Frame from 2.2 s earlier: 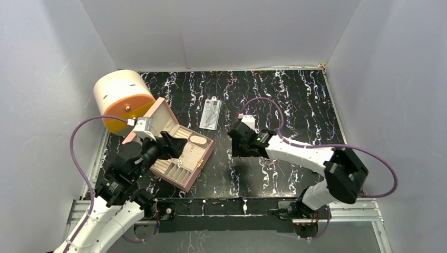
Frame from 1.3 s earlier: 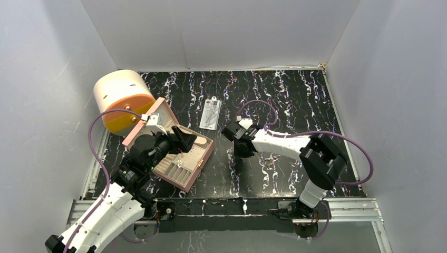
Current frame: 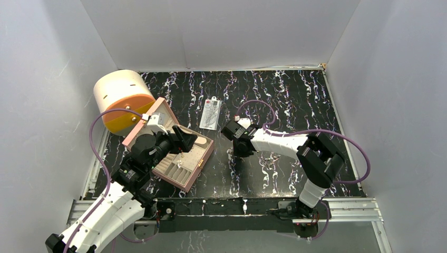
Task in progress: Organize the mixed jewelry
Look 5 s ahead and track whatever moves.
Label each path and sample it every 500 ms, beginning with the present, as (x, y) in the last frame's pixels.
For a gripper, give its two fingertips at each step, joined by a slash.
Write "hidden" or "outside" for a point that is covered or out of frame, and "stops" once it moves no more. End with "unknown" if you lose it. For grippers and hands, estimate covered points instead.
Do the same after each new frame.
tiny stud earring: hidden hidden hidden (232, 140) (227, 135) (224, 133) (223, 135) (222, 138) stops
robot's left gripper: (182, 135)/(196, 135) (183, 135)/(197, 135) (185, 136)/(199, 136) (201, 138)/(210, 135) (211, 140)/(215, 134) (218, 138)/(220, 129) (221, 138)/(222, 129) (221, 137)/(221, 131) (221, 140)/(220, 135) stops
robot's right gripper: (241, 156)/(241, 156) (241, 156)/(241, 156) (238, 152)/(238, 152) (233, 139)/(233, 139) (228, 133)/(228, 133) (225, 132)/(225, 132) (224, 133)/(224, 133) stops

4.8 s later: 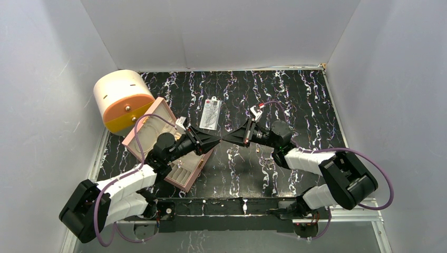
tiny stud earring: (221, 139) (222, 139) (225, 140) (233, 143) (237, 145) stops
robot's left gripper: (220, 139)/(220, 136) (221, 140)/(221, 136) (222, 142)/(222, 138) (215, 150)/(219, 145) (209, 148)/(217, 142) (209, 145)/(219, 140) stops
robot's right gripper: (223, 137)/(223, 137) (223, 137)/(223, 137) (223, 136)/(223, 136) (229, 140)/(229, 140) (261, 116)/(269, 121) (278, 111)/(286, 114) (283, 110)/(286, 110) (283, 110)/(285, 110) (284, 110)/(285, 110) (282, 110)/(282, 110) (270, 113)/(270, 113)

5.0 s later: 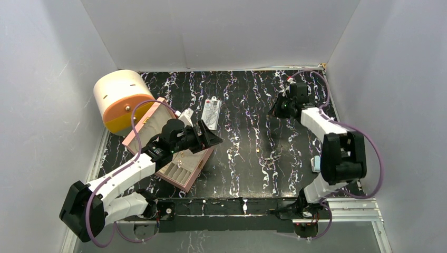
robot's left gripper: (211, 145)/(222, 140) (213, 144)/(223, 138) (211, 141)/(222, 136) (218, 145)/(226, 140) (226, 143)/(234, 139) (231, 138)/(236, 136) (233, 138)/(235, 136) (232, 138)/(234, 137) (232, 137)/(233, 137) (232, 137)/(233, 137) (226, 138)/(227, 137)
robot's right gripper: (269, 113)/(269, 113) (259, 123)/(259, 123) (256, 125)/(256, 125) (249, 138)/(249, 138) (240, 133)/(240, 133) (233, 135)/(233, 135) (232, 134)/(232, 134) (232, 134)/(232, 134) (232, 134)/(232, 134) (232, 133)/(232, 134) (239, 133)/(241, 138)

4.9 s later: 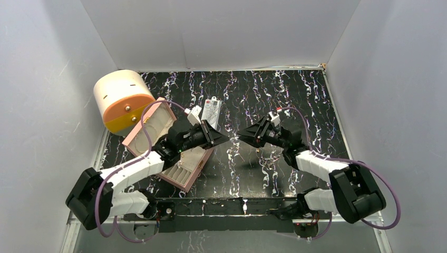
robot's left gripper: (228, 138)/(229, 138) (208, 141)/(210, 140) (186, 155)/(188, 154) stops
robot's right gripper: (237, 132)/(239, 137) (244, 139)/(248, 143) (244, 142)/(249, 146) stops

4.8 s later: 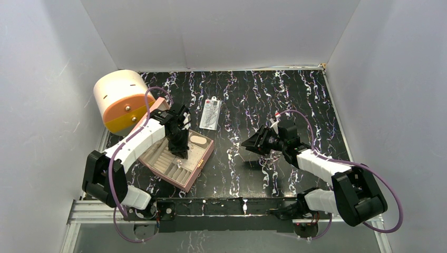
robot's left gripper: (185, 157)/(187, 157) (185, 158)/(187, 157) (184, 158)/(188, 157) (182, 154)/(187, 154) (182, 144)/(194, 143) (190, 136)/(202, 135) (193, 132)/(205, 132) (195, 128)/(207, 129) stops
robot's right gripper: (242, 143)/(246, 147) (242, 143)/(246, 147) (242, 144)/(246, 147) (243, 143)/(250, 147) (244, 142)/(254, 144) (257, 152)/(266, 152) (257, 147)/(260, 147) stops

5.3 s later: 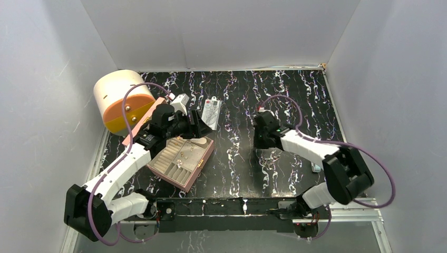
small gold earring: hidden (239, 145) (236, 142) (234, 141) (235, 141) (235, 141) (235, 141) (234, 142) (223, 145) (210, 147) hidden
robot's left gripper: (200, 130)/(212, 130) (217, 142)/(226, 138) (228, 142)/(233, 139) (232, 142)/(235, 140) (234, 141)/(236, 139) (235, 141)/(236, 140) (235, 141)/(236, 140) (234, 141)/(235, 140) (223, 144)/(225, 144) (196, 152)/(198, 152) (186, 156)/(188, 157)
robot's right gripper: (255, 146)/(255, 146) (239, 142)/(239, 142) (235, 140)/(235, 140) (235, 138)/(235, 138) (235, 140)/(235, 140) (235, 140)/(235, 140) (235, 139)/(235, 140) (237, 138)/(238, 140) (240, 141)/(242, 143) (241, 145)/(243, 147) (240, 144)/(243, 146)

